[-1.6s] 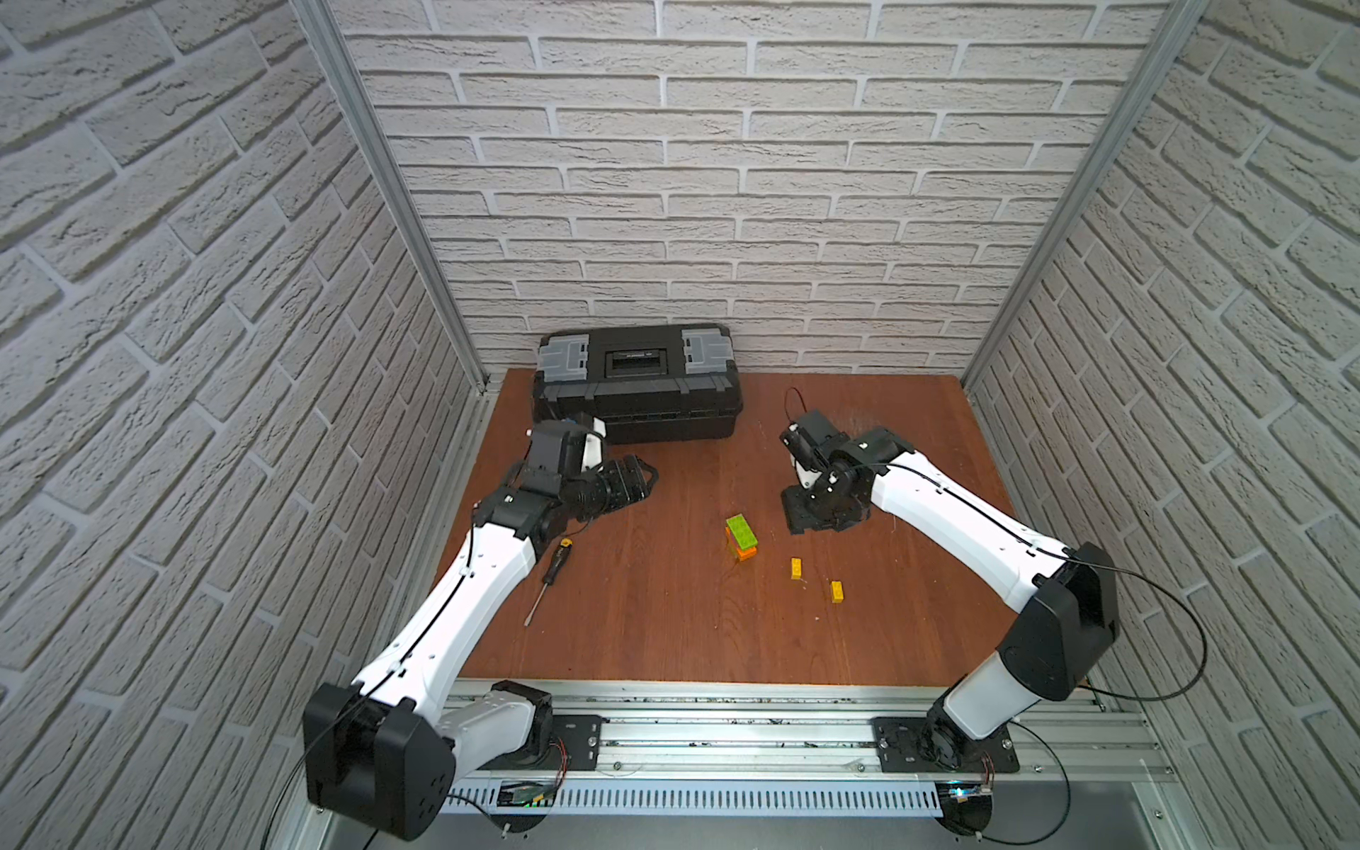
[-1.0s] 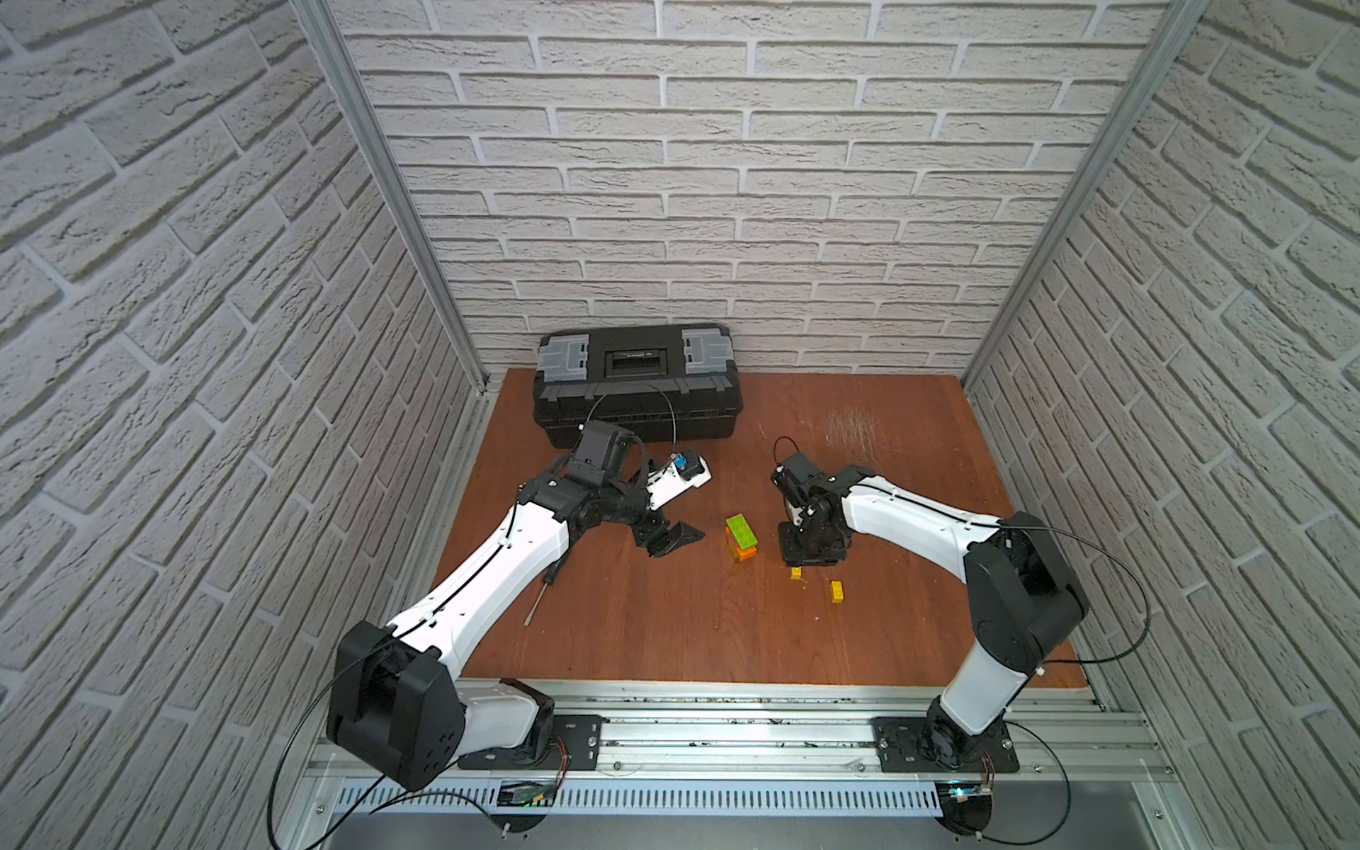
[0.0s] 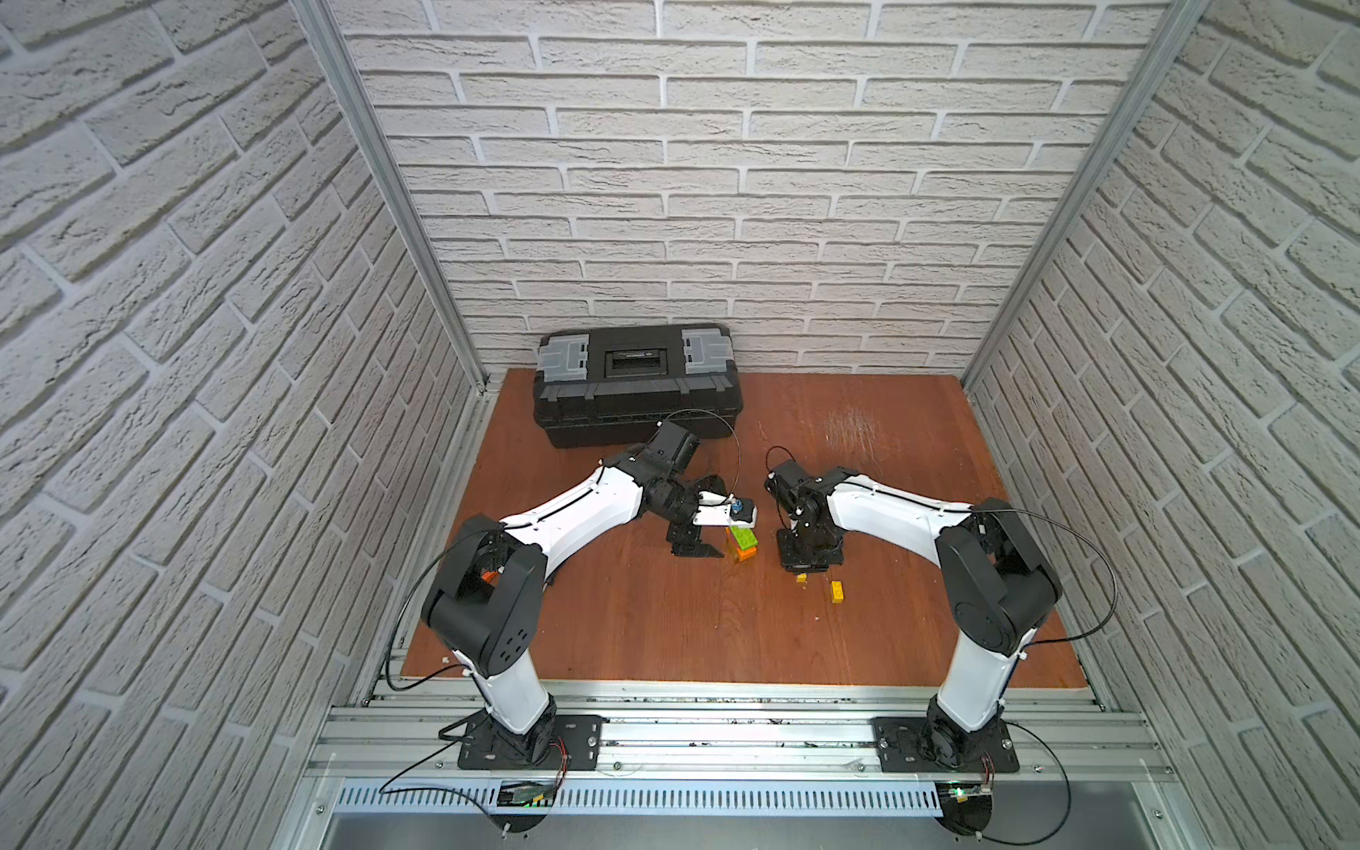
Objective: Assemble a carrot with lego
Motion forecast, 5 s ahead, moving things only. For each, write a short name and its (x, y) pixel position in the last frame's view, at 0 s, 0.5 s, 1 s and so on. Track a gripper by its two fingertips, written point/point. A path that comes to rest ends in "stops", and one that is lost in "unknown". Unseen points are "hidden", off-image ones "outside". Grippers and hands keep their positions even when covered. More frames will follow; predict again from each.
small yellow lego brick: (801, 572) hidden hidden hidden (831, 586) (829, 586) (829, 583) (827, 572) (823, 566) stops
robot's left gripper: (731, 508)/(722, 556) (744, 515)/(731, 558) (750, 508)/(733, 549) (750, 521)/(733, 557) (747, 537)/(733, 565) (743, 553)/(736, 584) (729, 538)/(734, 591) (721, 507)/(733, 553) (739, 542)/(740, 577) stops
robot's right gripper: (798, 571)/(805, 571) (821, 575)/(828, 575) (829, 574)/(836, 574) (830, 583)/(838, 583) (830, 583)/(837, 583) (828, 584)/(835, 584) (827, 581)/(834, 581) (824, 570)/(832, 570) (821, 560)/(828, 560) stops

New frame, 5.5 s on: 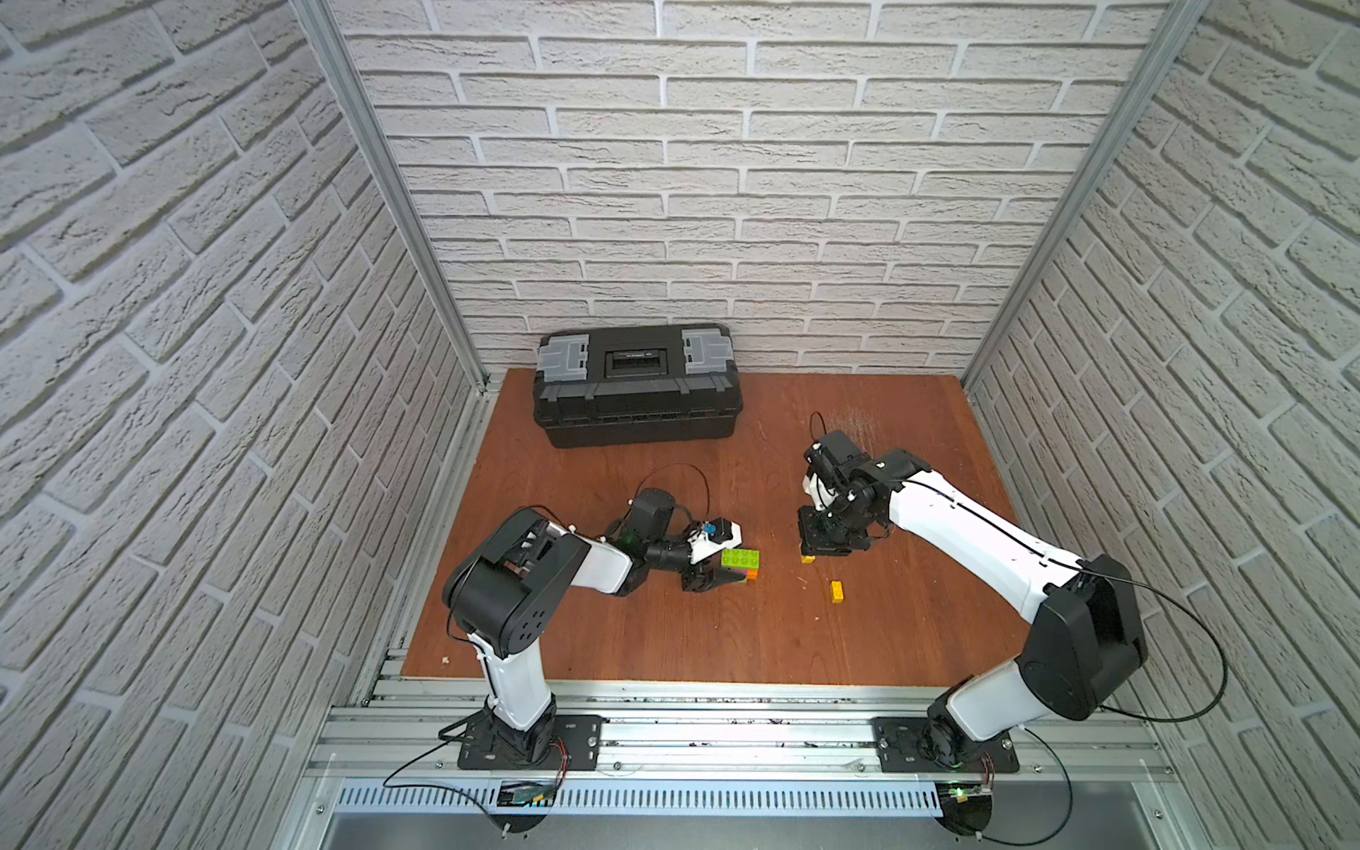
small yellow lego brick: (808, 557) (788, 563) (776, 561) (759, 561) stops
robot's right gripper: (804, 552)/(811, 552) (785, 559)/(792, 559) (773, 557)/(780, 557) (754, 557)/(761, 557) stops

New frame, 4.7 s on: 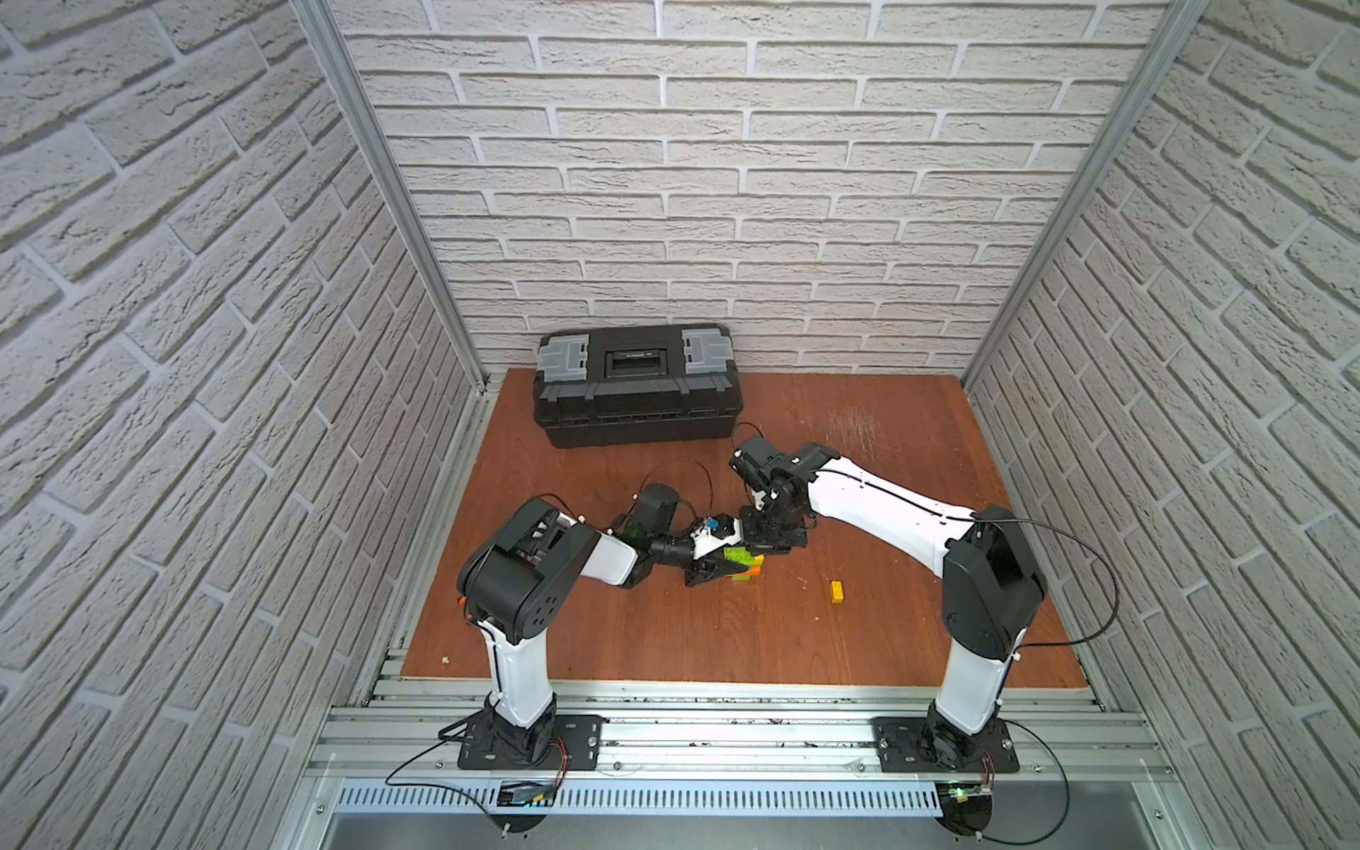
robot's left gripper: (745, 553)/(747, 571) (745, 553)/(747, 571) (745, 545)/(748, 591) (731, 528)/(742, 580) (663, 448)/(710, 486) (766, 473)/(824, 481) (820, 579)/(860, 583) (829, 590)/(858, 591) (832, 586)/(855, 586) (830, 590)/(846, 591) (833, 592)/(844, 592)
robot's right gripper: (753, 556)/(760, 556) (751, 556)/(771, 557) (754, 555)/(780, 556) (801, 536)/(828, 538) (851, 570)/(879, 574) (930, 545)/(960, 555) (945, 555)/(974, 567) (936, 564)/(964, 575) (928, 567)/(956, 577) stops

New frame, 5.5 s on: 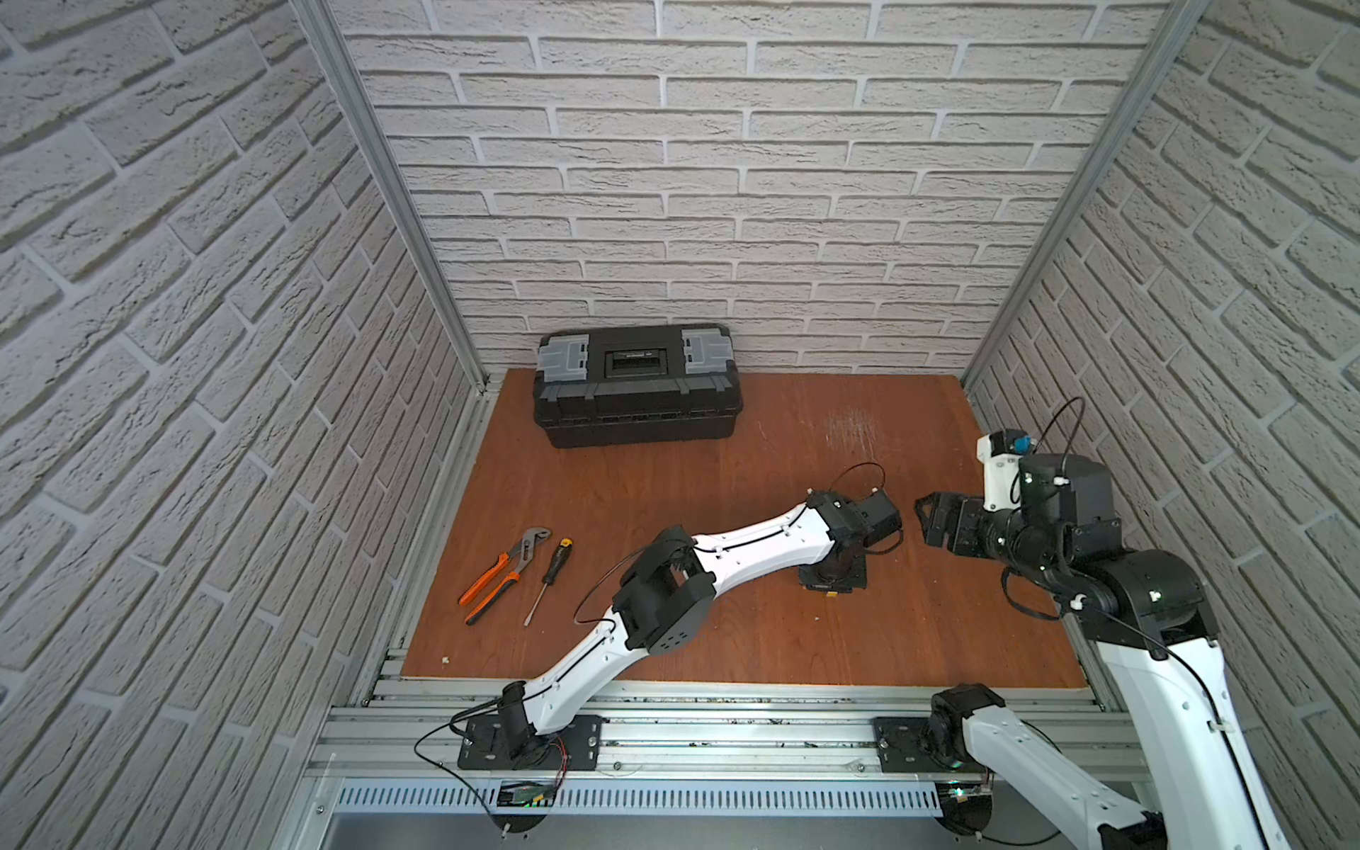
small yellow lego brick: (831, 589) hidden (680, 557) (681, 550) (682, 540) (687, 540) (695, 531) (701, 531) (705, 540) (710, 546) (717, 548)
robot's left gripper: (830, 583)/(840, 584) (706, 526)/(717, 524) (672, 555)/(681, 552) (679, 547)/(688, 544) (678, 536)/(686, 532) (684, 536)/(692, 532) (690, 529)/(698, 525) (707, 522)/(714, 519) (703, 539)/(711, 539) (707, 540)/(715, 540) (717, 537)/(724, 537)
robot's right gripper: (917, 503)/(975, 510) (825, 491)/(863, 462) (764, 562)/(768, 520) (749, 565)/(750, 524) (737, 568)/(739, 534) (734, 575)/(740, 545) (743, 589)/(750, 560) (741, 576)/(750, 551) (742, 581)/(751, 560) stops

